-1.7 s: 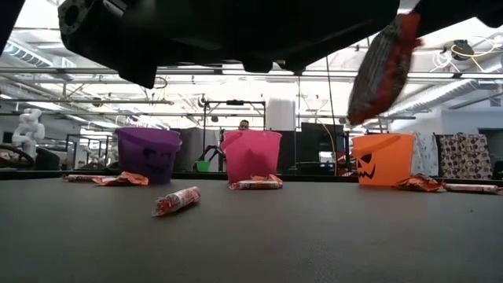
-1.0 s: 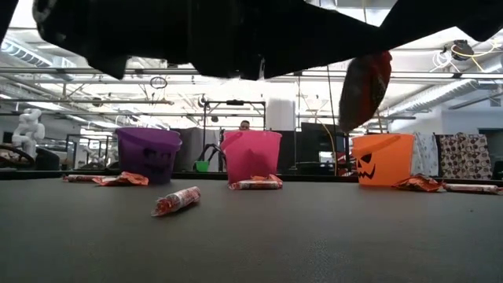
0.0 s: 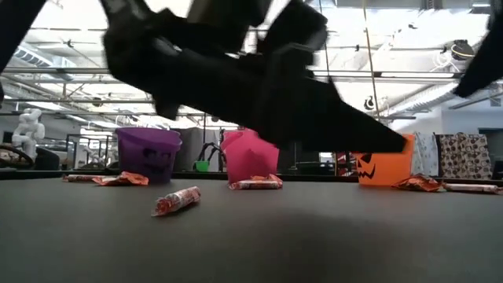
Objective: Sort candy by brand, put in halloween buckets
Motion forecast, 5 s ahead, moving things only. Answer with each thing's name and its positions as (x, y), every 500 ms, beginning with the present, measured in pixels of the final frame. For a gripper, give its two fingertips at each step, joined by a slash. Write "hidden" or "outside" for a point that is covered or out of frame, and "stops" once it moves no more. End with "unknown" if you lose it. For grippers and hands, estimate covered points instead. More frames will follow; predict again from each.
left gripper: (403, 150)/(407, 140) outside outside outside outside outside outside outside outside outside (258, 72)/(262, 68)
right gripper: (462, 97)/(454, 92) outside outside outside outside outside outside outside outside outside (484, 121)/(477, 113)

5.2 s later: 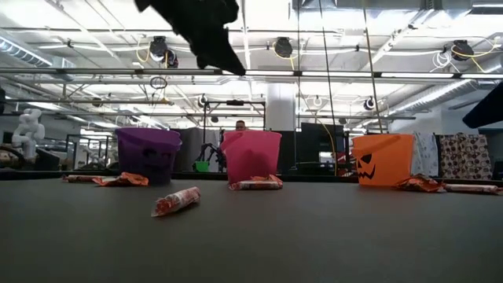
orange candy packet: hidden hidden hidden (494, 196) (497, 198) (494, 197) (494, 199) (489, 206) (450, 174) (337, 69) (299, 92)
left gripper: (241, 75)/(245, 72) (253, 16)/(258, 9) (365, 69)/(369, 40) (479, 192)/(480, 182) (492, 193)/(495, 180) (501, 173)/(501, 156) outside outside outside (340, 66)/(354, 55) (304, 88)/(314, 81)

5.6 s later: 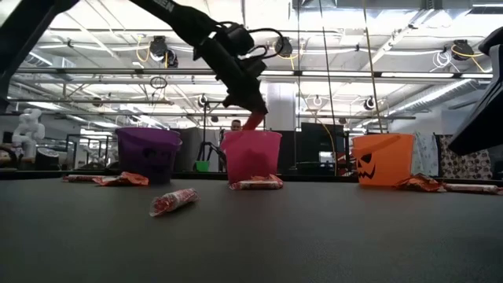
orange candy packet: (266, 181) (266, 181) (266, 181) (266, 181) (266, 181) (268, 181) (271, 182) (280, 158) (270, 131) (244, 112) hidden
left gripper: (260, 115)/(267, 112) (260, 105)/(269, 100) (248, 84)/(252, 81) (253, 123)/(263, 118) (258, 161)/(274, 156) (261, 179)/(280, 174) (266, 180)/(277, 178) (277, 158)/(282, 157) (268, 131)/(273, 129) (244, 111)/(249, 109) (238, 115)/(242, 112)
right gripper: (459, 155)/(448, 147) (463, 155)/(452, 147) (466, 155)/(455, 146) (468, 169)/(457, 161) (470, 184)/(459, 175) (467, 190)/(456, 182) (465, 191)/(454, 182) (456, 191)/(445, 182) (442, 192)/(431, 183) (431, 193)/(420, 185) (423, 193)/(412, 186)

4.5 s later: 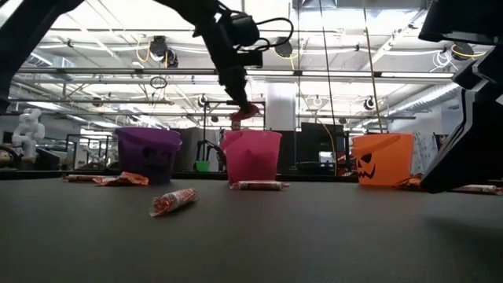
orange candy packet: (124, 180) (124, 180) (124, 180) (124, 180) (124, 180) (124, 180) (133, 181) (135, 181) (144, 172) (179, 139) (228, 107)
left gripper: (244, 111)/(249, 109) (238, 115)/(242, 112) (212, 116)/(216, 113) (156, 113)/(159, 110) (111, 128)/(116, 125) (119, 158)/(124, 155) (125, 175)/(136, 172) (130, 177)/(138, 176) (140, 170)/(145, 169) (172, 135)/(177, 134) (221, 107)/(225, 103)
right gripper: (431, 193)/(420, 185) (423, 193)/(412, 186) (397, 191)/(387, 185) (342, 188)/(334, 181) (291, 177)/(285, 171) (274, 172)/(268, 167) (273, 171)/(266, 167) (277, 174)/(271, 169) (316, 143)/(310, 138) (343, 121)/(336, 115) (335, 121)/(329, 116)

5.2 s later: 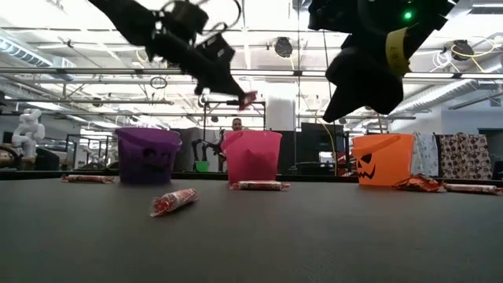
left gripper: (241, 101)/(245, 96) (245, 98)/(249, 92) (248, 96)/(254, 89) (256, 78)/(261, 70) (271, 5)/(279, 0) outside outside outside outside outside (381, 56)/(385, 44)
right gripper: (328, 123)/(322, 119) (336, 133)/(330, 129) (345, 144)/(339, 139) (393, 162)/(385, 156) outside outside outside outside outside outside outside

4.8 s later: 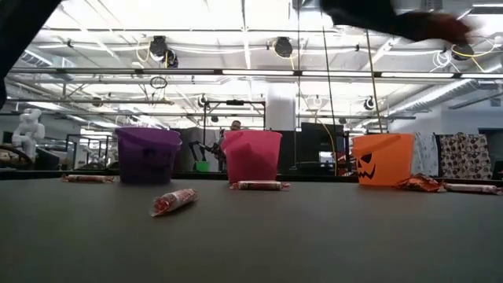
orange candy packet: (445, 29) (313, 88) (254, 115) hidden hidden hidden hidden hidden hidden hidden hidden
orange candy packet: (419, 184) (419, 184) (419, 184) (419, 184) (419, 184) (419, 184) (419, 184) (419, 184) (420, 184) (422, 183) (441, 172)
left gripper: (431, 35)/(435, 20) (305, 88)/(310, 81) (247, 112)/(253, 108) (264, 106)/(268, 98) (340, 125)/(343, 113) (421, 170)/(418, 157) (416, 182)/(409, 175) (412, 189)/(408, 184) (411, 188)/(409, 182) (408, 189)/(408, 184) (420, 175)/(422, 170)
right gripper: outside (435, 43)/(428, 36) (432, 84)/(424, 78) (452, 97)/(445, 91) (480, 84)/(473, 77) (484, 82)/(478, 76) (467, 79)/(460, 73) (447, 84)/(442, 78) (437, 88)/(430, 82) (434, 90)/(427, 84) (432, 91)/(426, 85)

